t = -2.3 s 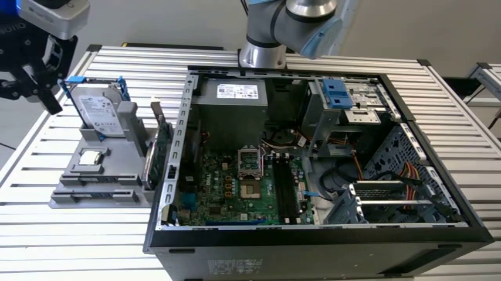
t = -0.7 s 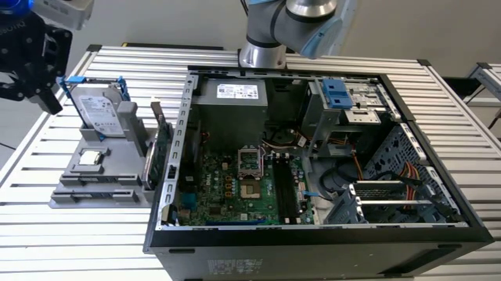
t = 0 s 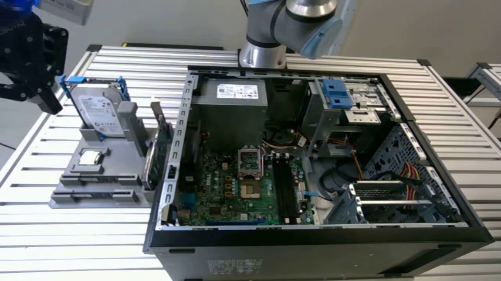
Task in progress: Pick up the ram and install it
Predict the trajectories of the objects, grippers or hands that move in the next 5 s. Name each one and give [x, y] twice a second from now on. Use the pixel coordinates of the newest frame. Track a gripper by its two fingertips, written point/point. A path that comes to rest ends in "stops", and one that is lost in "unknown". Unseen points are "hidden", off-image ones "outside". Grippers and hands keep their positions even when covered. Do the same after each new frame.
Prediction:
gripper: [53, 109]/[53, 109] [53, 110]/[53, 110] [53, 110]/[53, 110] [53, 110]/[53, 110] [52, 110]/[52, 110] [52, 110]/[52, 110] [52, 110]/[52, 110] [52, 110]/[52, 110] [61, 82]/[32, 127] stops

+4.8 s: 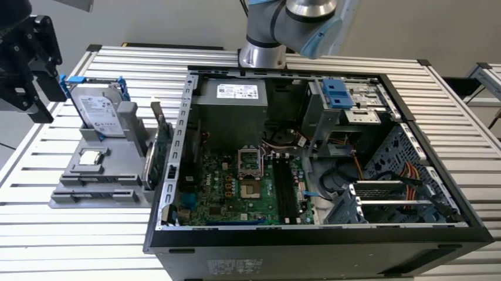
gripper: [61, 83]/[32, 127] [62, 84]/[34, 128] [63, 86]/[35, 130] [65, 87]/[38, 132] [66, 89]/[38, 133] [66, 91]/[39, 134] [67, 92]/[39, 136] [67, 95]/[40, 138] [68, 96]/[40, 140] stops

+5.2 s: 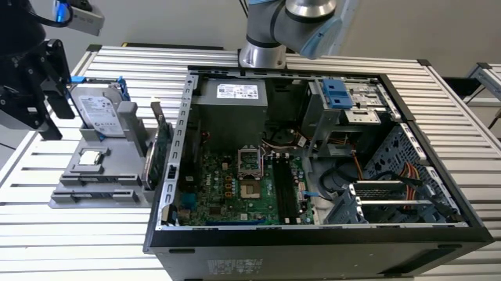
gripper: [70, 101]/[42, 144] [70, 103]/[43, 146] [71, 105]/[43, 148] [71, 107]/[44, 150] [72, 109]/[44, 152] [73, 111]/[45, 154] [73, 114]/[46, 156] [74, 117]/[47, 159] [75, 120]/[47, 162] stops

